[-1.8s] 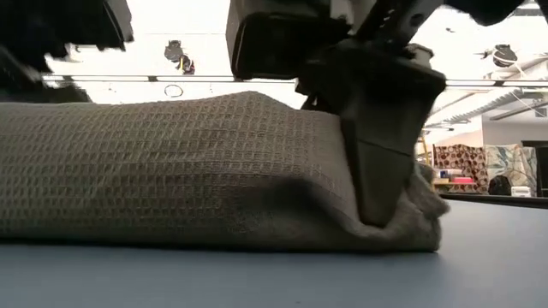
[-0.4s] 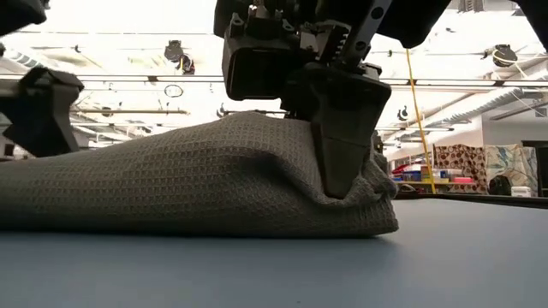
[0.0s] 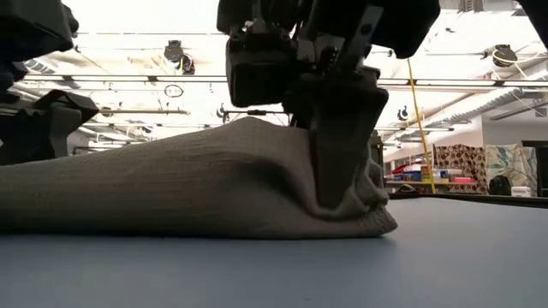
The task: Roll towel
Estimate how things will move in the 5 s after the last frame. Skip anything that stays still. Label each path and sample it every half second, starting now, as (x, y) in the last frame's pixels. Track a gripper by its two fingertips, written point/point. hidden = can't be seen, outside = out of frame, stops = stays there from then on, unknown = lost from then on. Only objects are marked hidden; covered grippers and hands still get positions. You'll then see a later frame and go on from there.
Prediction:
grey waffle-weave towel: (202, 185) (197, 185) (198, 188) (196, 194) (197, 192) (196, 186) (196, 179) (196, 175) (198, 177) (197, 178) (203, 183)
left gripper: (0, 218)/(56, 210) (0, 216)/(51, 210) (0, 216)/(55, 210) (0, 216)/(58, 210) (21, 214)/(70, 206) (18, 197)/(69, 191) (8, 175)/(64, 173) (0, 160)/(41, 160) (0, 181)/(21, 179) (2, 183)/(12, 176) (10, 181)/(50, 178)
right gripper: (329, 208)/(322, 198) (360, 95)/(396, 74) (347, 141)/(336, 109) (344, 226)/(333, 177) (339, 239)/(333, 197) (331, 220)/(325, 192) (322, 198)/(317, 184) (315, 181)/(310, 178) (312, 181)/(308, 178) (319, 170)/(312, 168) (374, 115)/(344, 117)

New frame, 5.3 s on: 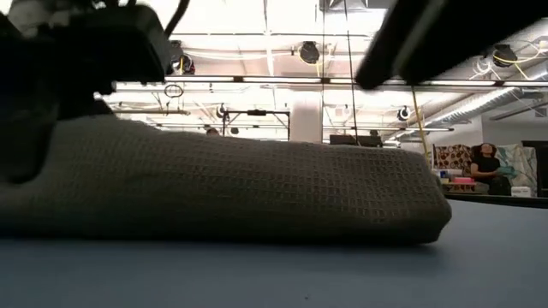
grey waffle-weave towel: (207, 187) (189, 192) (186, 192) (188, 186) (188, 183) (188, 184) (193, 188) (194, 189) (195, 191) (197, 191) (205, 188)
left gripper: (15, 180)/(73, 180) (0, 197)/(55, 192) (1, 195)/(54, 191) (6, 183)/(50, 180) (0, 158)/(0, 163) (0, 168)/(5, 170) (0, 192)/(17, 188) (0, 194)/(17, 188) (0, 196)/(17, 188) (0, 203)/(22, 192) (0, 222)/(45, 206)
right gripper: (407, 82)/(363, 87) (362, 232)/(338, 173) (349, 239)/(330, 190) (331, 235)/(327, 199) (323, 238)/(315, 210) (321, 231)/(313, 205) (319, 229)/(313, 205) (318, 229)/(312, 205) (317, 229)/(311, 205) (321, 224)/(312, 200) (343, 175)/(324, 155)

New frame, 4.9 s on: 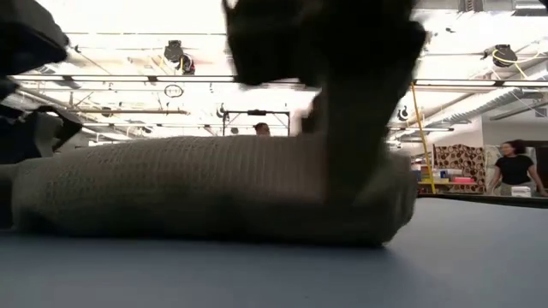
grey waffle-weave towel: (204, 190) (210, 181) (204, 187) (206, 196) (210, 190) (202, 184) (198, 179) (188, 177) (187, 176) (188, 180) (180, 184)
left gripper: (0, 227)/(43, 210) (0, 201)/(56, 192) (18, 212)/(65, 201) (21, 210)/(67, 201) (16, 194)/(58, 189) (0, 160)/(15, 162) (0, 155)/(12, 157) (0, 172)/(21, 170) (0, 197)/(0, 188) stops
right gripper: (339, 202)/(317, 180) (358, 67)/(353, 58) (327, 175)/(320, 137) (318, 245)/(326, 206) (321, 238)/(319, 207) (318, 217)/(308, 193) (315, 193)/(305, 179) (299, 170)/(305, 161) (293, 130)/(330, 124) (344, 94)/(339, 86) (312, 227)/(304, 180)

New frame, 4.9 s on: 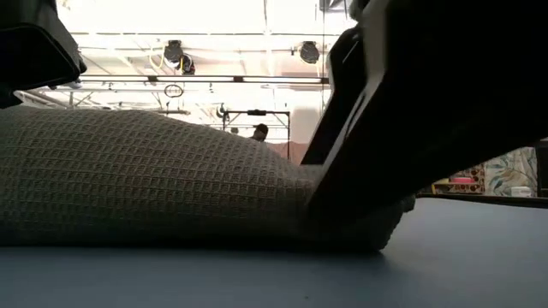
grey waffle-weave towel: (181, 185) (173, 183) (176, 173) (176, 177) (186, 186) (214, 175) (237, 174) (239, 181) (234, 184) stops
left gripper: (0, 201)/(0, 192) (0, 197)/(0, 188) (0, 163)/(9, 163) (0, 152)/(1, 155) (0, 184)/(0, 181) (0, 198)/(3, 194) (8, 201)/(35, 197) (33, 201)/(74, 197) (35, 183)/(64, 182) (16, 153)/(29, 157) (0, 136)/(0, 143)
right gripper: (315, 221)/(304, 173) (300, 251)/(304, 210) (295, 242)/(300, 210) (295, 234)/(297, 206) (294, 230)/(296, 205) (319, 163)/(314, 151) (371, 80)/(363, 72) (360, 106)/(349, 81) (325, 172)/(320, 136) (308, 217)/(316, 179) (290, 251)/(310, 213)

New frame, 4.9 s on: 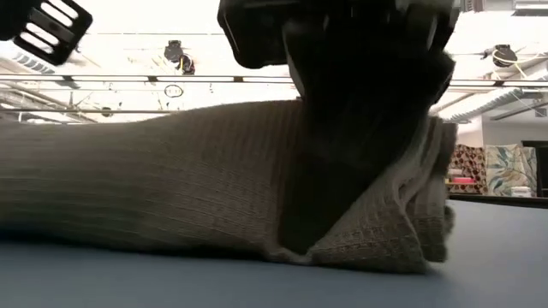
grey waffle-weave towel: (231, 185) (240, 176) (250, 181) (266, 171) (256, 189) (232, 199) (224, 211) (215, 217) (197, 211) (187, 208) (188, 209)
left gripper: (0, 128)/(0, 137) (0, 167)/(0, 167) (0, 192)/(30, 188) (0, 200)/(19, 192) (10, 191)/(51, 189) (13, 192)/(57, 188) (5, 195)/(48, 188) (0, 194)/(36, 186) (0, 188)/(19, 179) (0, 187)/(11, 178) (0, 194)/(19, 185)
right gripper: (294, 252)/(313, 214) (276, 244)/(300, 210) (295, 246)/(308, 210) (374, 108)/(338, 96) (393, 56)/(374, 46) (343, 133)/(328, 119) (309, 213)/(311, 182) (285, 252)/(302, 213) (266, 241)/(287, 211) (255, 234)/(278, 210) (255, 234)/(278, 210)

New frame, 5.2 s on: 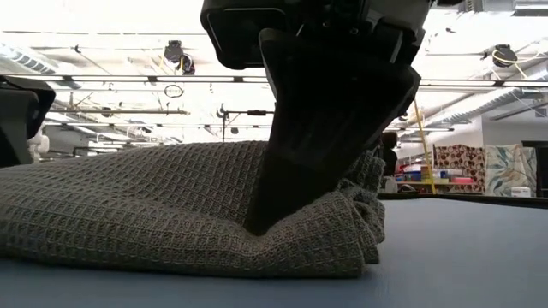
grey waffle-weave towel: (188, 210) (191, 211) (194, 212) (205, 209) (220, 203) (226, 201) (225, 206) (223, 211) (226, 206) (231, 196) (229, 190)
left gripper: (0, 197)/(21, 188) (0, 197)/(30, 188) (0, 197)/(39, 188) (0, 200)/(46, 192) (9, 205)/(57, 196) (51, 202)/(84, 193) (68, 202)/(96, 192) (67, 192)/(90, 183) (19, 134)/(26, 138) (0, 110)/(21, 110) (0, 161)/(57, 149)
right gripper: (255, 234)/(278, 210) (259, 235)/(281, 210) (264, 237)/(283, 210) (321, 176)/(326, 155) (387, 103)/(374, 92) (351, 155)/(337, 144) (341, 210)/(336, 186) (338, 253)/(342, 218) (336, 251)/(339, 215) (335, 235)/(335, 202) (328, 220)/(328, 191)

